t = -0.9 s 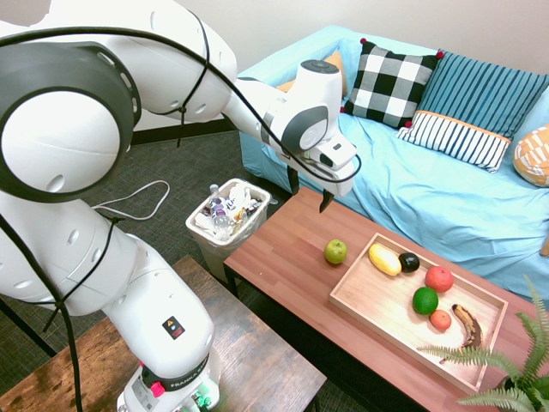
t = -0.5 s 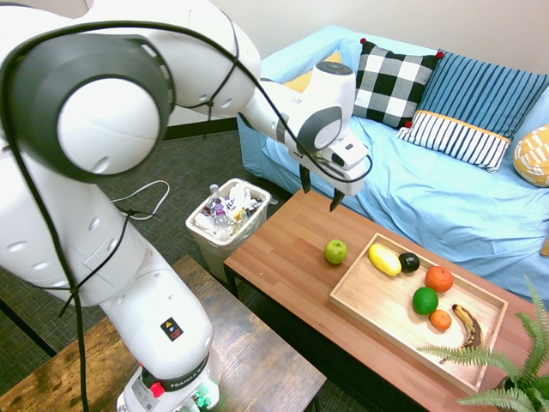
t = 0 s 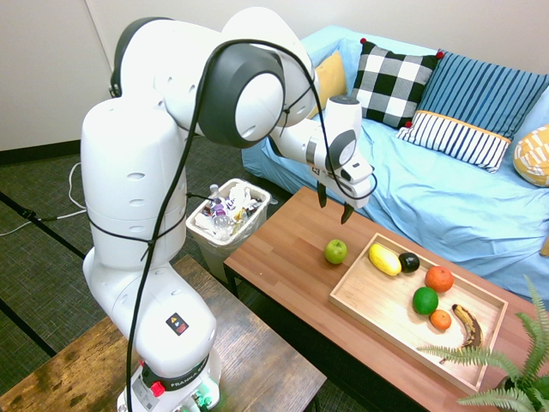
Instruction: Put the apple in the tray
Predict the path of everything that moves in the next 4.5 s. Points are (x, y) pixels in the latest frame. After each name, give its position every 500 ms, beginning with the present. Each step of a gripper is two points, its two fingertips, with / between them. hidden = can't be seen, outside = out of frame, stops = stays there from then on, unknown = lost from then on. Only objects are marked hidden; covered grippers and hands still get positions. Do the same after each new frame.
green apple: (335, 251) (335, 251) (335, 251) (336, 251) (336, 250) (352, 243) (378, 273) (385, 292) (384, 302) (384, 302)
gripper: (343, 219)/(324, 204) (351, 239)/(334, 224) (347, 253)/(331, 237) (345, 259)/(330, 244) (342, 258)/(329, 245) (356, 247)/(344, 233) (389, 284)/(377, 266) (391, 307)/(380, 289) (390, 312)/(379, 293) (387, 311)/(374, 288)

